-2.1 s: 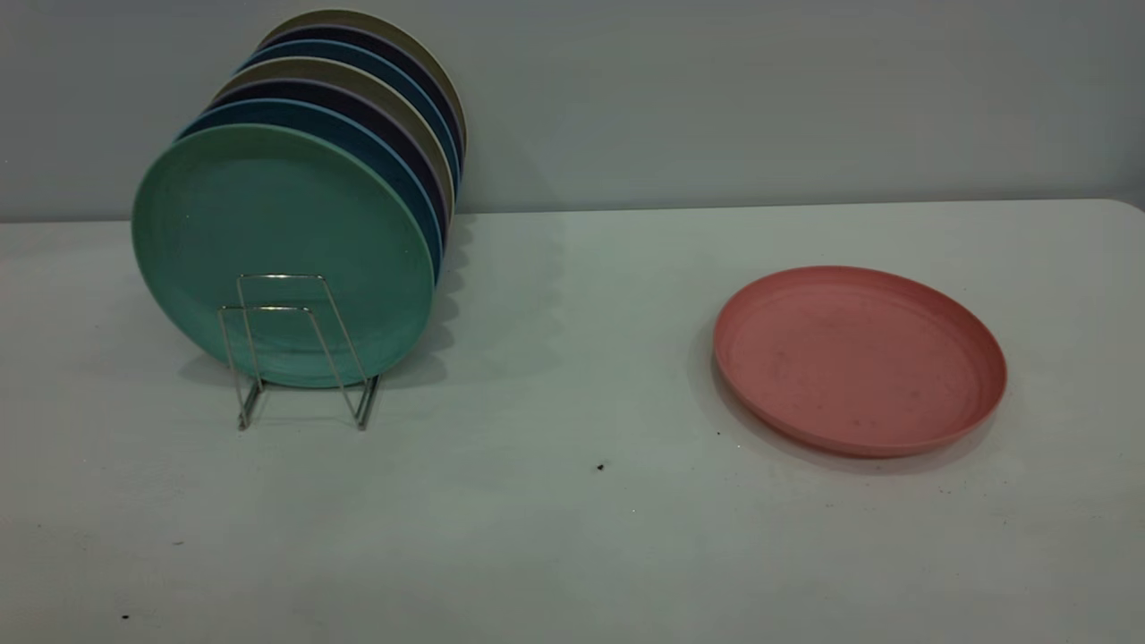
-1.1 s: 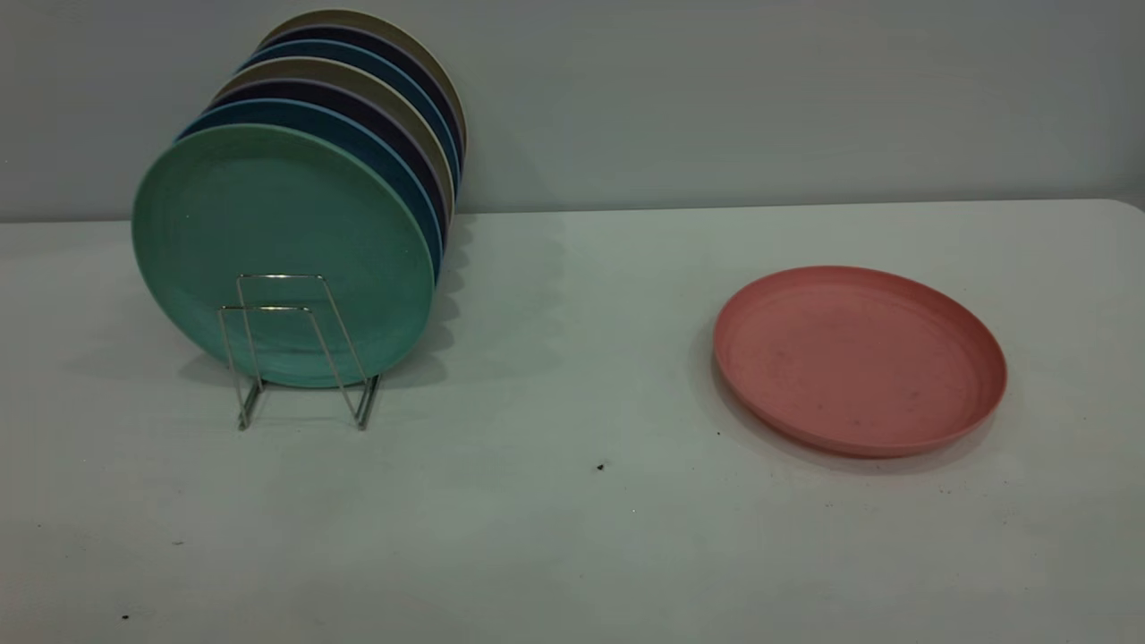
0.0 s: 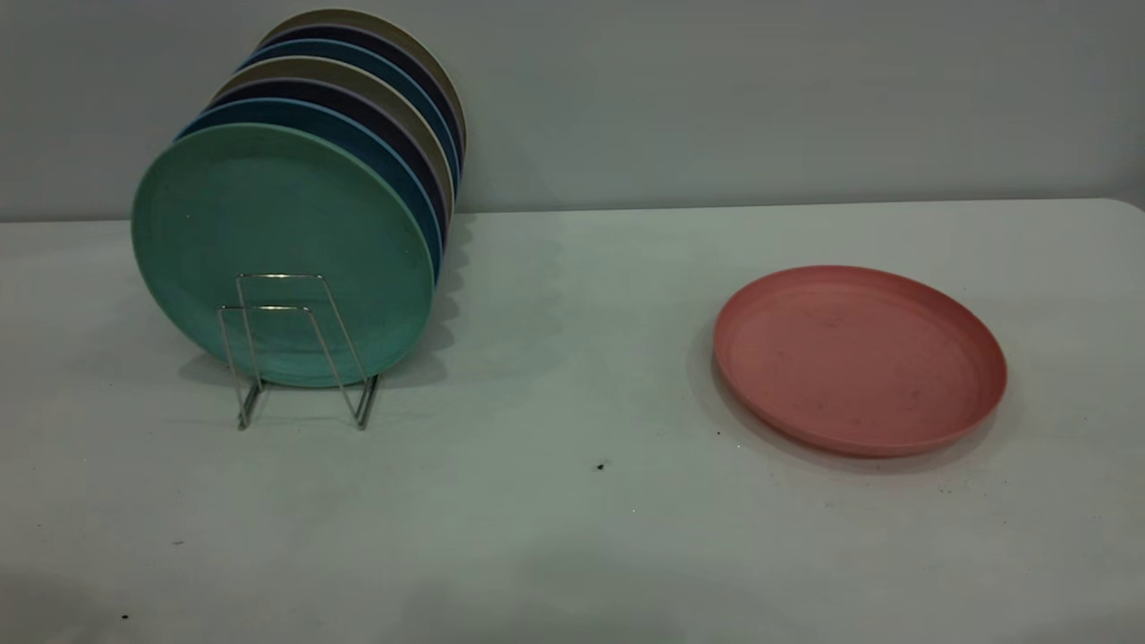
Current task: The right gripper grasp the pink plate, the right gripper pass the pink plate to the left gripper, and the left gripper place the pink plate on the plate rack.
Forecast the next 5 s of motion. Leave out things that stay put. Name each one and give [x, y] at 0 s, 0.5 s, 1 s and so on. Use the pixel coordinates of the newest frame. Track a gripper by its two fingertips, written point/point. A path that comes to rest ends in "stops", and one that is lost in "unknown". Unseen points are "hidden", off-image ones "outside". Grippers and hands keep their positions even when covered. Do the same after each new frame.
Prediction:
pink plate: [861, 360] [861, 360] [861, 360] [861, 360] [833, 355] [782, 295] [740, 282] [703, 284] [681, 260] [353, 146] [262, 134]
robot's left gripper: outside [157, 84]/[222, 69] [483, 185]/[542, 187] [532, 217]/[592, 226] [532, 212]/[593, 221] [531, 209]/[597, 208] [577, 276]/[641, 267] [604, 274]/[614, 272] [586, 213]/[594, 216] [285, 32]/[286, 42] outside
robot's right gripper: outside [967, 302]/[1042, 323] [985, 325]/[1037, 361] [972, 374]/[1016, 412] [931, 382]/[955, 402] [887, 333]/[888, 334] [822, 333]/[823, 334] [819, 333]/[820, 335] [848, 135]/[869, 173] outside outside

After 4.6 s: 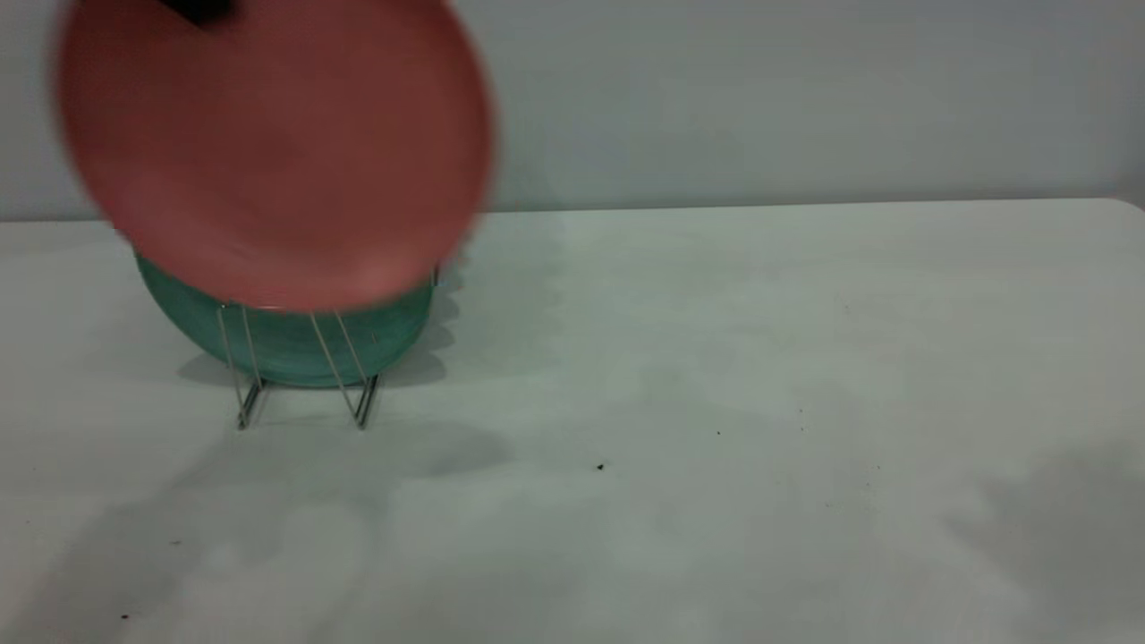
pink plate: [275, 120] [259, 137] [243, 154] [226, 171] [241, 229] [247, 273] [240, 294] stops
robot's left gripper: outside outside [163, 15]/[160, 27] [204, 61]/[201, 72] [224, 127]/[221, 138] [233, 160]/[228, 178] [230, 157]/[219, 204] [156, 72]/[149, 123] outside outside outside

